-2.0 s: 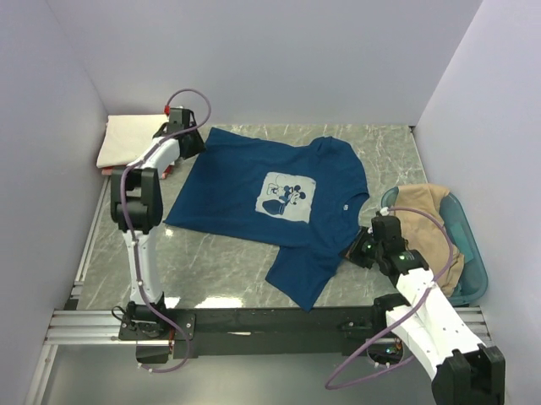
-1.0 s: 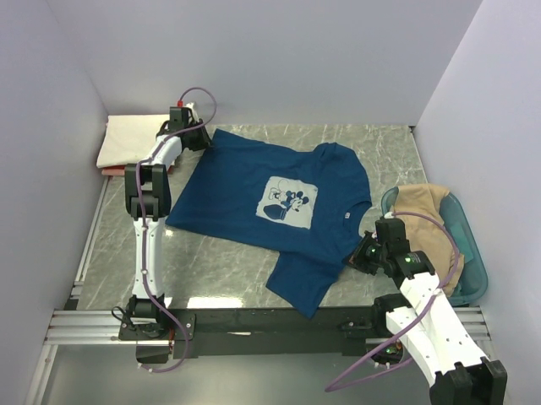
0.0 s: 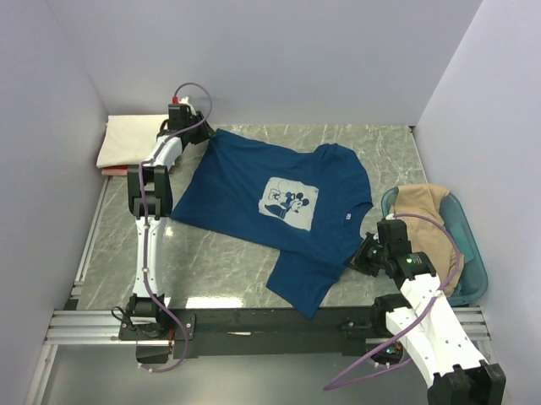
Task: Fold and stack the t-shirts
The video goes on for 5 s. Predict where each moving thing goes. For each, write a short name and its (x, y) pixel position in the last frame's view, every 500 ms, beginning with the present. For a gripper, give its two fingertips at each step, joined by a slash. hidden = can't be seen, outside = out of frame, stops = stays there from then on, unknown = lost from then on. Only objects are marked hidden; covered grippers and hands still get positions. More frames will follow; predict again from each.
blue t-shirt with cartoon print: (284, 204) (284, 204) (284, 204) (284, 204) (284, 204) (284, 204) (284, 204) (284, 204) (279, 190) (261, 192) (253, 191)
robot's left gripper: (209, 137)/(215, 134) (190, 129)/(195, 125) (173, 217)/(174, 215) (174, 224)/(178, 218) (173, 221)/(176, 217) (171, 216)/(175, 209) (171, 222)/(174, 216) (173, 218)/(175, 215) (159, 179)/(159, 179) (112, 135)/(112, 135) (110, 118)/(110, 118)
robot's right gripper: (345, 263)/(345, 263) (342, 258)/(342, 258) (337, 256)/(337, 256) (336, 255)/(336, 255) (337, 255)/(337, 255) (338, 254)/(338, 254) (337, 253)/(337, 253) (337, 253)/(337, 253) (349, 210)/(349, 210) (383, 169)/(383, 169) (394, 150)/(394, 150)

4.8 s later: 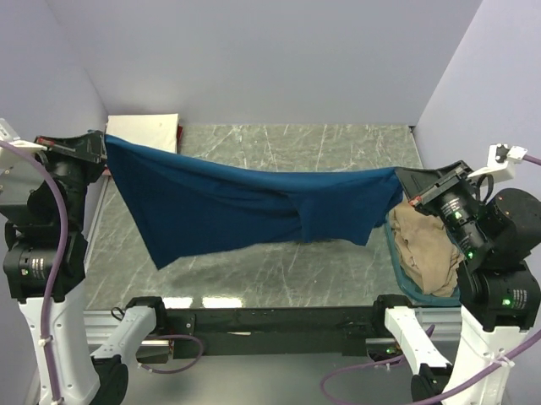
blue t-shirt with cartoon print: (243, 203) (265, 177) (268, 120) (269, 162) (269, 190) (269, 195) (270, 196) (270, 193) (270, 189) stops
robot's left gripper: (99, 130)/(99, 130) (127, 88)/(127, 88) (118, 60)/(118, 60) (164, 198)/(164, 198) (161, 225)/(161, 225) (159, 233)/(159, 233) (161, 238)/(161, 238) (169, 210)/(169, 210) (171, 205)/(171, 205) stops
robot's right gripper: (398, 165)/(398, 165) (383, 117)/(383, 117) (377, 78)/(377, 78) (349, 209)/(349, 209) (355, 227)/(355, 227) (356, 235)/(356, 235) (352, 237)/(352, 237) (352, 220)/(352, 220) (352, 209)/(352, 209) (352, 196)/(352, 196) (353, 202)/(353, 202)

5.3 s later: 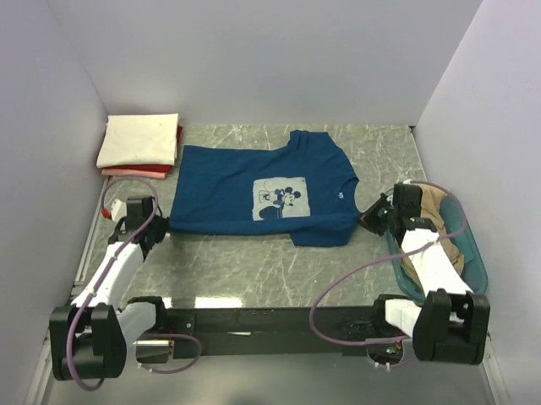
robot's left gripper: (166, 225)/(166, 224) (170, 234)/(172, 231) (166, 240)/(168, 235) (167, 226)/(167, 226) (164, 222)/(171, 207) (159, 232)/(164, 221) (166, 240)/(167, 237) (160, 233)/(160, 233) (167, 206)/(167, 206) (164, 200)/(169, 191) (174, 200)/(179, 192)
robot's right gripper: (355, 219)/(355, 219) (356, 226)/(356, 226) (354, 222)/(354, 222) (354, 214)/(354, 214) (354, 215)/(354, 215) (354, 216)/(354, 216) (353, 219)/(353, 219) (359, 216)/(359, 216) (355, 203)/(355, 203) (351, 204)/(351, 204) (349, 205)/(349, 205)

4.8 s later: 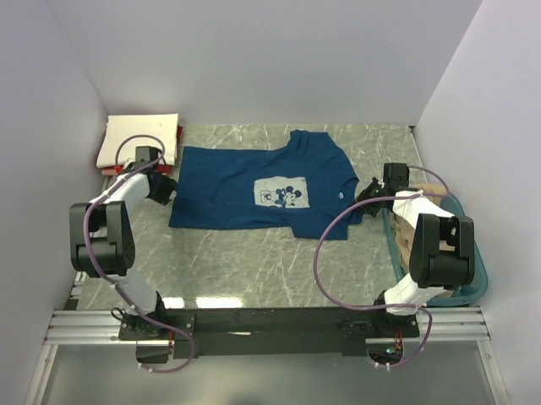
robot's left gripper: (170, 199)/(174, 191) (176, 203)/(180, 196) (179, 203)/(180, 201) (176, 194)/(176, 194) (173, 205)/(173, 205) (168, 219)/(168, 219) (176, 222)/(176, 222) (176, 220)/(176, 220) (176, 219)/(176, 219) (172, 220)/(172, 220) (142, 188)/(142, 188)
robot's right gripper: (349, 206)/(349, 206) (348, 205)/(348, 205) (347, 205)/(347, 205) (347, 205)/(347, 205) (351, 212)/(351, 212) (360, 222)/(360, 222) (352, 217)/(360, 225) (351, 225)/(361, 232) (344, 225)/(351, 231) (351, 219)/(351, 219) (376, 181)/(376, 181)

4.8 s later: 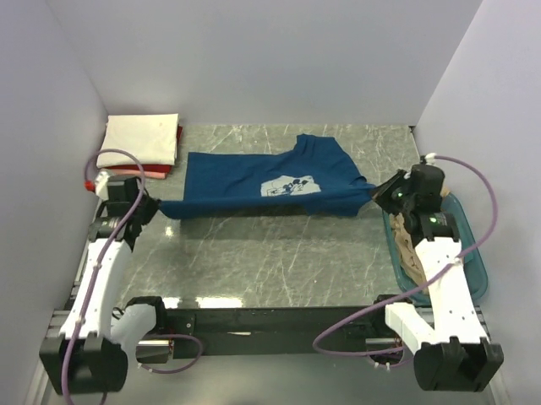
blue t-shirt with cartoon print: (278, 181) (283, 188) (267, 172) (266, 130) (273, 158) (267, 177) stops
robot's left gripper: (155, 203)/(155, 203) (113, 150)/(113, 150) (120, 77)/(120, 77) (118, 47)/(118, 47) (158, 176)/(158, 176) (172, 207)/(172, 207) (168, 202)/(168, 202) (169, 201)/(169, 201) (171, 203)/(171, 203) (171, 203)/(171, 203) (176, 210)/(176, 210)
robot's right gripper: (370, 191)/(370, 191) (399, 150)/(399, 150) (390, 90)/(390, 90) (378, 61)/(378, 61) (349, 177)/(349, 177) (347, 200)/(356, 210) (335, 225)/(343, 231) (308, 233)/(316, 235) (293, 230)/(304, 229) (294, 235)/(304, 234) (307, 238)/(307, 238)

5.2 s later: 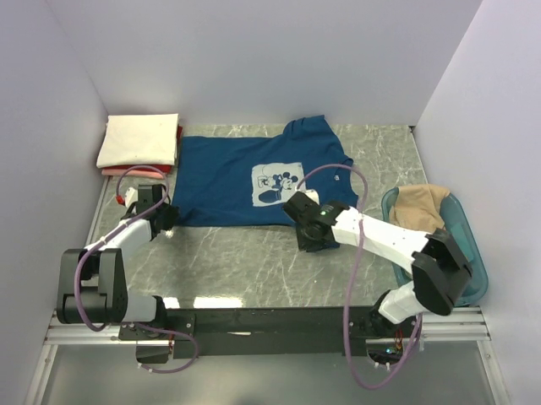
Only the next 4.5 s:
blue t-shirt with cartoon print: (268, 181) (274, 192) stops
robot's right gripper: (306, 247)/(306, 247) (288, 267)/(300, 265) (327, 270)/(337, 274) (329, 253)/(337, 257) (331, 256)/(340, 260) (333, 256)/(333, 256) (328, 232)/(328, 232) (333, 226)/(341, 231) (338, 256)/(345, 260) (334, 257)/(339, 260)

